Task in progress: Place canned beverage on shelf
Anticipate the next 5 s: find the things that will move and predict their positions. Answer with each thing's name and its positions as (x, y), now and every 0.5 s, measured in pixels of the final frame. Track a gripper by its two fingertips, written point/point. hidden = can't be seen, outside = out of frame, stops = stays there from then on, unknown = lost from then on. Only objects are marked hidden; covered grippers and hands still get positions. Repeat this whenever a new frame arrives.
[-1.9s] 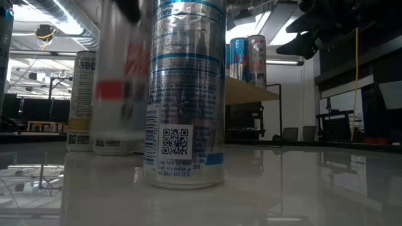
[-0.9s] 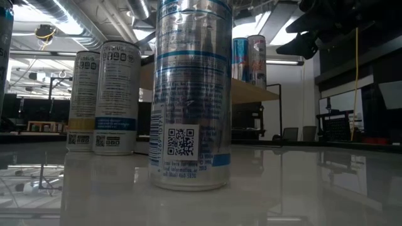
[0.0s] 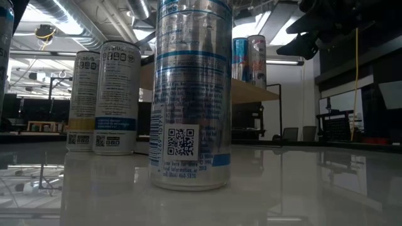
robot's left gripper: (181, 13)/(171, 1) (177, 26)/(164, 13) (185, 32)/(170, 22) (186, 34)/(170, 24) (186, 37)/(171, 27) (188, 39)/(170, 28) (188, 40)/(169, 30) (184, 41)/(166, 34) (171, 33)/(159, 23) (148, 1)/outside (149, 27)/(148, 12)

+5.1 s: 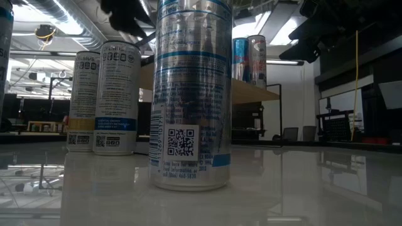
robot's left gripper: (149, 38)/(149, 22) (163, 52)/(167, 35) (179, 50)/(188, 33) (181, 49)/(189, 32) (181, 47)/(189, 32) (183, 45)/(189, 35) (185, 40)/(190, 31) (196, 34)/(202, 25) (208, 52)/(213, 46) (213, 64)/(219, 59) (213, 68)/(218, 62)

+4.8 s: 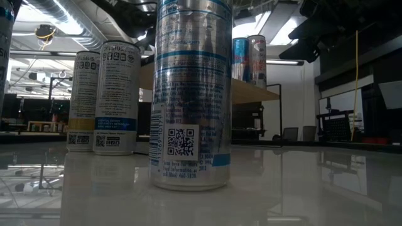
robot's left gripper: (213, 65)/(219, 60) (211, 68)/(218, 63) (213, 68)/(219, 62) (212, 69)/(219, 63) (214, 63)/(222, 55) (216, 51)/(224, 44) (216, 38)/(224, 30) (205, 22)/(212, 13) (186, 50)/(193, 45) (190, 77)/(196, 74) (199, 74)/(206, 71)

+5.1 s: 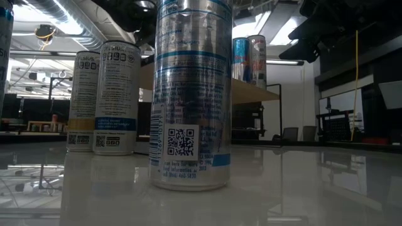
robot's left gripper: (200, 73)/(206, 70) (193, 81)/(199, 77) (200, 74)/(206, 71) (205, 63)/(212, 59) (206, 61)/(212, 56) (201, 58)/(208, 54) (198, 65)/(206, 62) (207, 69)/(215, 66) (206, 67)/(214, 64) (194, 41)/(202, 37) (176, 10)/(182, 2)

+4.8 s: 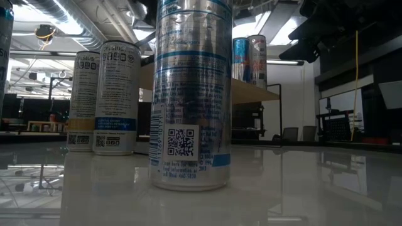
robot's left gripper: (185, 23)/(191, 17) outside (132, 5)/outside (133, 5)/outside outside stops
robot's right gripper: (288, 39)/(279, 57) (285, 17)/(274, 39) outside outside outside outside/(194, 1) outside/(194, 19) outside/(193, 23) outside/(168, 29) outside/(172, 36) outside/(177, 30)

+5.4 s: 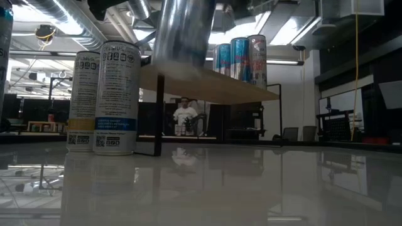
silver and blue can: (186, 19) (198, 3) (212, 11) (217, 31) (215, 43) stops
robot's left gripper: outside outside outside (135, 3)/outside (154, 13)/outside (162, 16)/(158, 2) stops
robot's right gripper: outside outside outside (215, 6)/(226, 17) (208, 25)/(220, 35) (208, 29)/(220, 38) (208, 29)/(220, 38) (205, 26)/(222, 40) (202, 13)/(218, 28) outside outside/(219, 2)

